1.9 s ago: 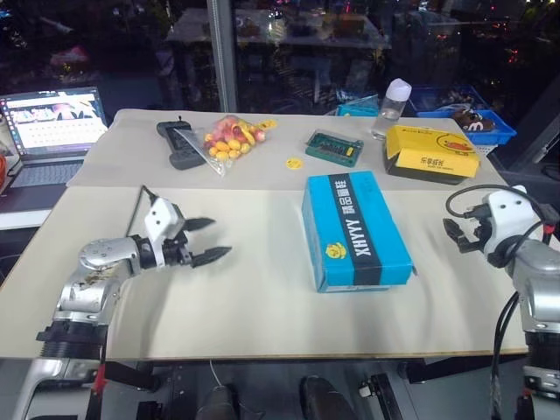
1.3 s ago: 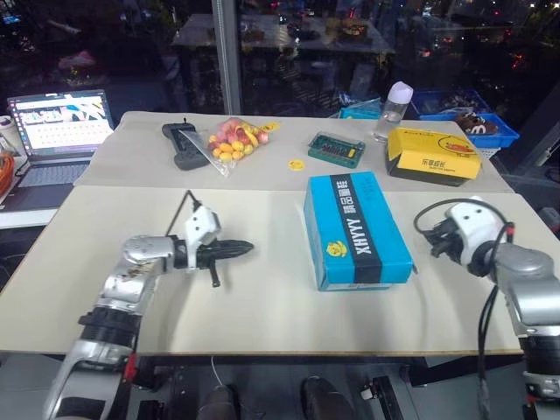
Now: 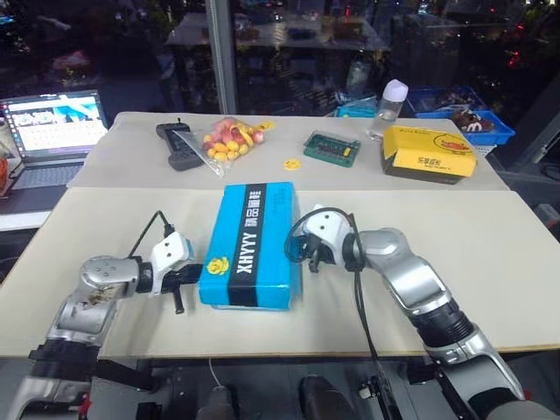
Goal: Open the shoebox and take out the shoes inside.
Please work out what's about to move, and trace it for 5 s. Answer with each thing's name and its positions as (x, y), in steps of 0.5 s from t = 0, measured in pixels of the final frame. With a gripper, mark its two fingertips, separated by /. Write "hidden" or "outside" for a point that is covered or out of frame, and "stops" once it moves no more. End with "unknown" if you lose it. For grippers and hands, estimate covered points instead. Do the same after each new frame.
blue shoebox: (251, 246) (250, 243) (250, 243) (250, 243) (250, 243) (235, 242) (208, 240) (206, 242) (217, 245) stops
left gripper: (218, 273)/(217, 270) (213, 264)/(212, 261) (186, 280)/(185, 277) (192, 291)/(190, 288) (194, 307)/(193, 304) (195, 315)/(193, 312) (197, 323)/(195, 319) (183, 309)/(180, 305) (158, 263)/(156, 259) (162, 258)/(155, 243) (174, 262)/(159, 234)
right gripper: (285, 249)/(285, 245) (293, 250)/(293, 247) (302, 260)/(303, 257) (300, 261)/(301, 258) (292, 259)/(292, 257) (236, 236)/(236, 233) (148, 202)/(148, 199) (164, 195)/(164, 192) (256, 200)/(256, 198) (265, 216)/(265, 200) (255, 234)/(253, 202)

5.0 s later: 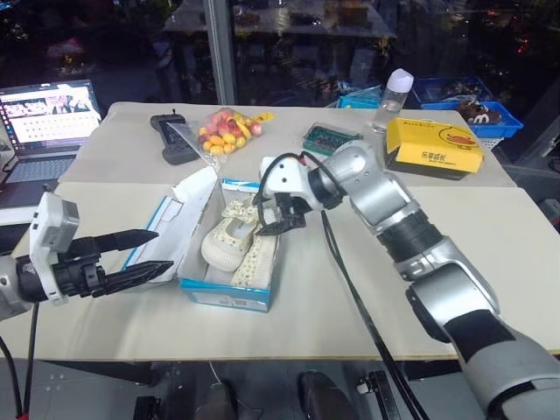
cream patterned child's shoe: (230, 236) (235, 234) (233, 235) (230, 236) (229, 233) (224, 203) (245, 173) (327, 207) (389, 235) stops
left gripper: (174, 262)/(159, 234) (173, 263)/(158, 234) (173, 265)/(157, 235) (173, 265)/(157, 235) (174, 264)/(157, 235) (172, 264)/(155, 233) (174, 264)/(157, 231) (182, 259)/(167, 225) (188, 257)/(175, 222) stops
right gripper: (255, 234)/(253, 202) (258, 238)/(249, 211) (249, 234)/(245, 208) (235, 233)/(236, 209) (233, 223)/(234, 216) (226, 188)/(227, 184) (249, 146)/(250, 142) (331, 187)/(331, 183) (395, 227)/(395, 220) (382, 203)/(381, 179) (307, 221)/(288, 189)

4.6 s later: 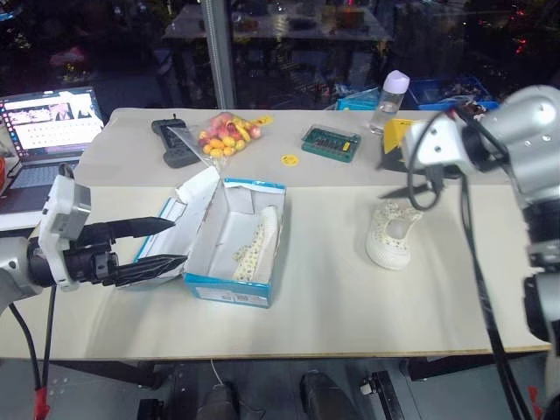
cream patterned child's shoe: (391, 234) (391, 234) (391, 234) (391, 234) (391, 234) (391, 234) (391, 234) (391, 234) (391, 234) (380, 231) (369, 229)
cream patterned child's shoe: (261, 248) (261, 248) (261, 248) (261, 248) (259, 249) (256, 251) (255, 251) (255, 251) (255, 251) (251, 255) (247, 259)
left gripper: (188, 257)/(176, 223) (193, 255)/(180, 223) (194, 258)/(181, 225) (193, 259)/(180, 227) (194, 259)/(181, 226) (195, 258)/(181, 225) (197, 259)/(183, 227) stops
right gripper: (378, 197)/(376, 169) (290, 227)/(266, 194) (283, 232)/(253, 202) (280, 241)/(246, 213) (263, 231)/(234, 200) (246, 222)/(222, 187) (255, 206)/(229, 169) (272, 229)/(242, 201) (278, 234)/(245, 209) (270, 246)/(245, 229) (261, 257)/(245, 248)

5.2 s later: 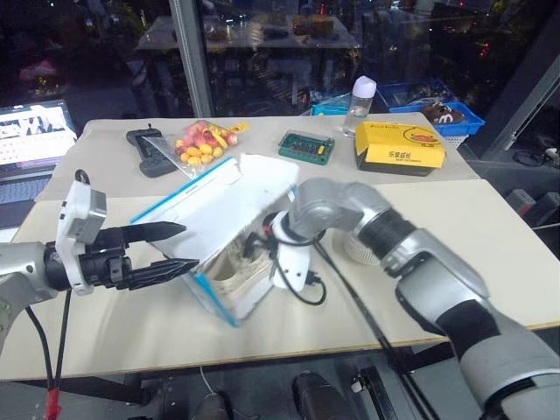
blue shoebox: (227, 241) (208, 228) (190, 214) (185, 219) (182, 232) (182, 238) (185, 234) stops
cream patterned child's shoe: (365, 228) (374, 230) (381, 233) (383, 234) (386, 234) (391, 234) stops
cream patterned child's shoe: (246, 261) (234, 234) (226, 203) (220, 183) (214, 168) (262, 149) (387, 143) (464, 180) (452, 204) (440, 228) (435, 238)
left gripper: (200, 261)/(186, 228) (201, 259)/(186, 225) (204, 258)/(187, 223) (204, 257)/(187, 223) (193, 258)/(177, 225) (197, 262)/(183, 229) (220, 265)/(211, 231) (230, 261)/(222, 229) (218, 247)/(206, 219) (205, 234)/(190, 210) (172, 207)/(146, 186)
right gripper: (257, 262)/(245, 256) (249, 238)/(241, 233) (243, 206)/(238, 201) (239, 190)/(235, 185) (239, 176)/(236, 170) (289, 159)/(287, 153) (406, 158)/(405, 151) (463, 191)/(462, 183) (404, 202)/(412, 186) (346, 213)/(361, 189) (326, 213)/(345, 188)

